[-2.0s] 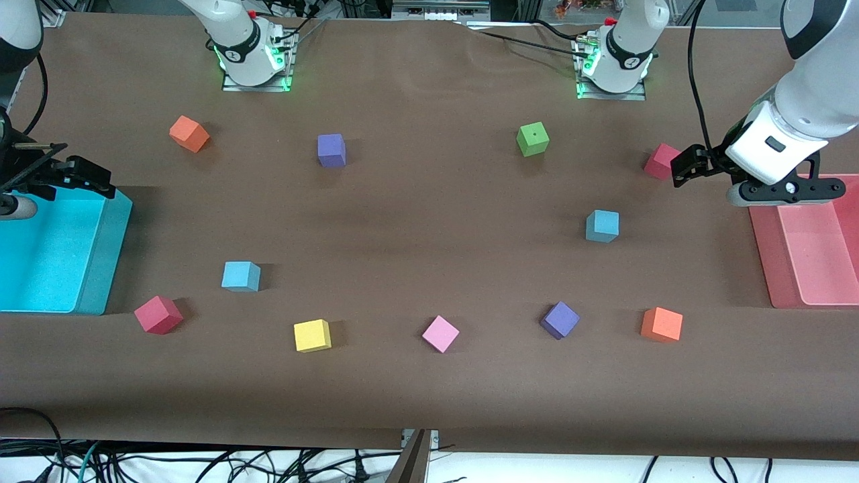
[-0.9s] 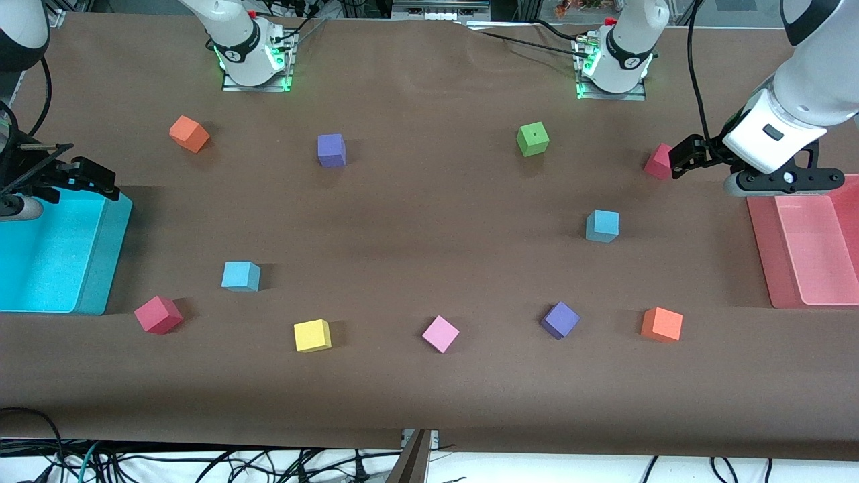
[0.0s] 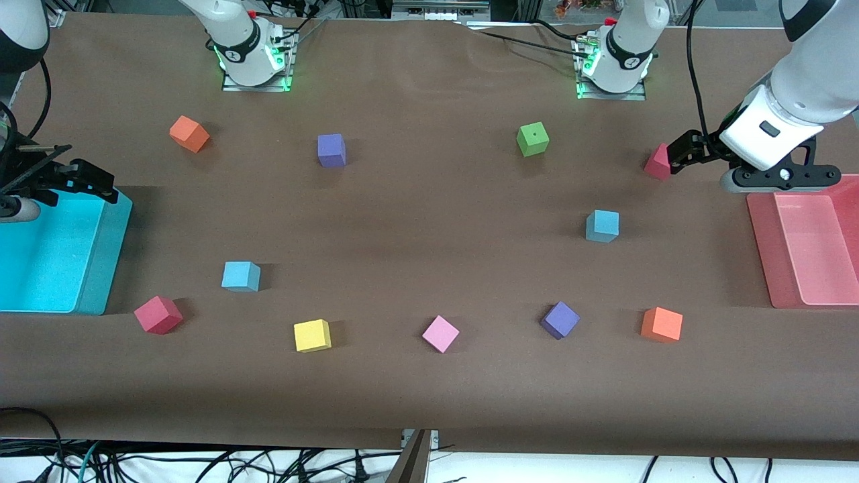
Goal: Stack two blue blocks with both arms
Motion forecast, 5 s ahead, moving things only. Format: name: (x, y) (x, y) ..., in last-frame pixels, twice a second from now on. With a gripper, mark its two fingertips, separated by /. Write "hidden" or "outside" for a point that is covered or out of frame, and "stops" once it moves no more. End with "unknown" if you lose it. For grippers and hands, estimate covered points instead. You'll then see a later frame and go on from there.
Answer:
robot's right gripper: (59, 201)/(113, 199) (60, 204)/(115, 201) (68, 209)/(121, 207) (104, 243)/(153, 239) (172, 278)/(214, 274) (199, 288)/(237, 285) (211, 285)/(248, 282) (219, 281)/(248, 279) (239, 282)/(259, 281) (320, 268)/(341, 268) (388, 240)/(409, 242)

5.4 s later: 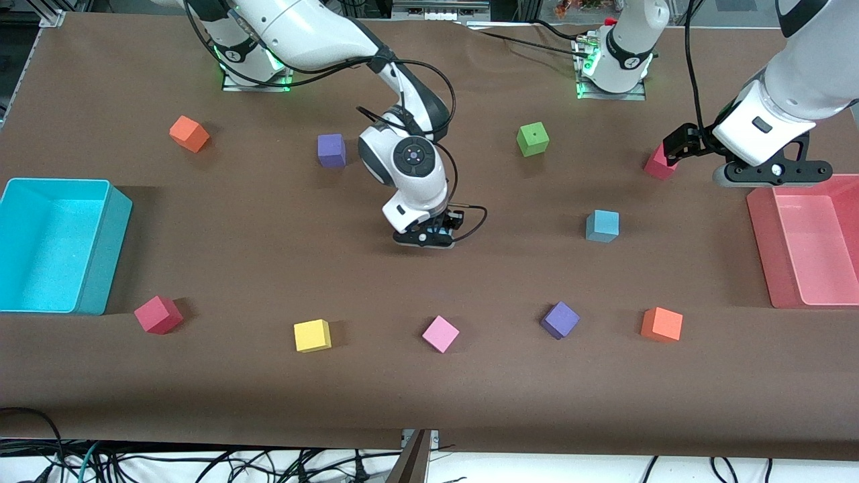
robot's left gripper: (670, 160)/(724, 160) (670, 160)/(724, 160) (670, 160)/(724, 160) (670, 160)/(724, 160) (670, 160)/(724, 160) (670, 160)/(724, 160) (660, 168)/(712, 168) (627, 196)/(672, 197) (601, 204)/(640, 210) (589, 210)/(625, 216) (582, 219)/(614, 224)
robot's right gripper: (425, 229)/(445, 231) (435, 220)/(456, 222) (414, 231)/(450, 224) (345, 257)/(381, 235) (365, 240)/(403, 220) (343, 258)/(369, 225) (353, 262)/(369, 227) (368, 270)/(376, 234) (383, 268)/(388, 232) (396, 265)/(401, 230) (408, 264)/(415, 230)

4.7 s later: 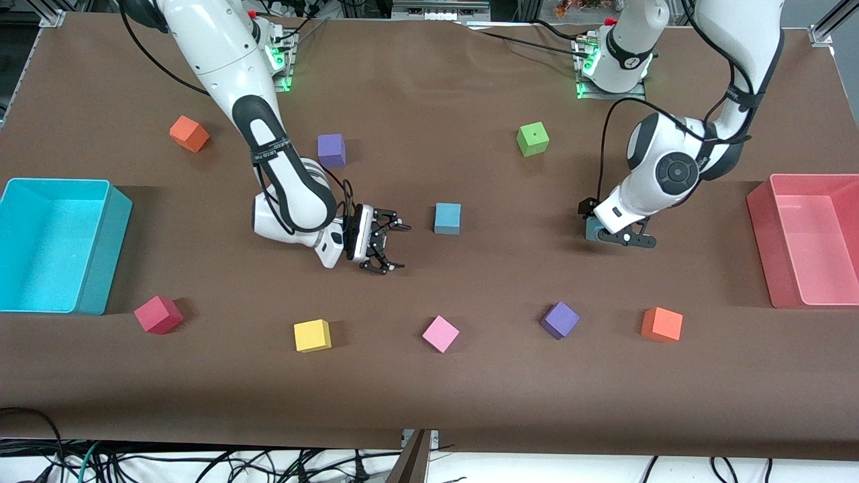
light blue block: (603, 225) (603, 227) (610, 223) (568, 204) (517, 199) (471, 202) (454, 201) hidden hidden hidden hidden
robot's left gripper: (585, 216)/(620, 221) (586, 221)/(611, 225) (601, 215)/(623, 218) (554, 189)/(577, 191) (507, 189)/(530, 191) (461, 194)/(482, 199) (440, 194)/(461, 198) stops
robot's right gripper: (403, 264)/(409, 230) (408, 265)/(415, 231) (413, 258)/(418, 225) (419, 252)/(424, 218) (420, 249)/(424, 215) stops

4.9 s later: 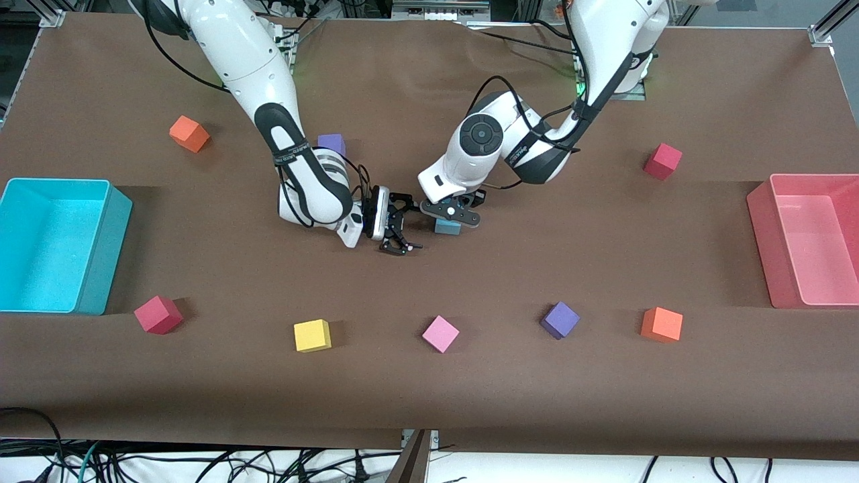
robot's left gripper: (437, 197)/(457, 203) (439, 198)/(459, 204) (441, 200)/(461, 206) (434, 196)/(469, 207) (452, 171)/(489, 179) (468, 163)/(510, 169) (508, 121)/(557, 126) (615, 97)/(671, 103) (661, 123)/(715, 129) (656, 135)/(708, 141) (665, 144)/(716, 149)
robot's right gripper: (421, 245)/(425, 212) (422, 244)/(426, 212) (423, 244)/(427, 211) (423, 245)/(427, 212) (420, 249)/(425, 216) (419, 251)/(425, 218) (415, 254)/(422, 221) (407, 260)/(412, 228) (379, 272)/(381, 237) (325, 280)/(334, 240) (303, 285)/(332, 256)

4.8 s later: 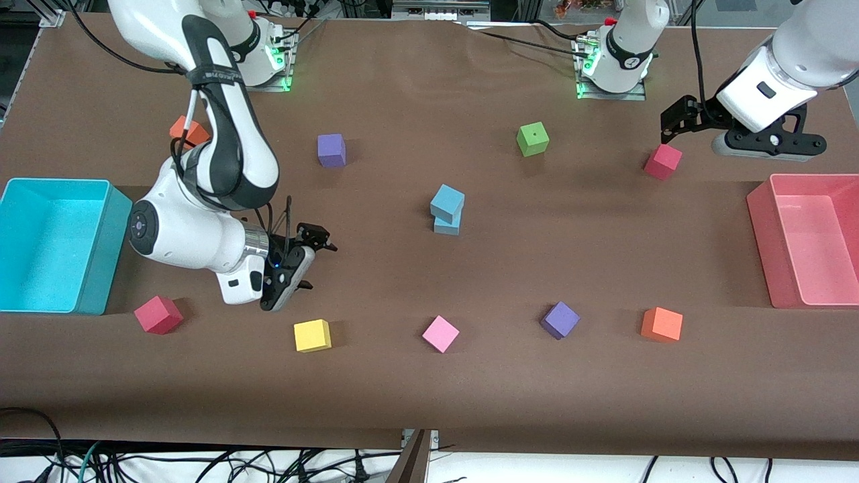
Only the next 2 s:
robot's right gripper: (310, 284)/(332, 250) (307, 276)/(339, 250) (209, 260)/(249, 246) (67, 244)/(117, 233) (29, 206)/(81, 205)

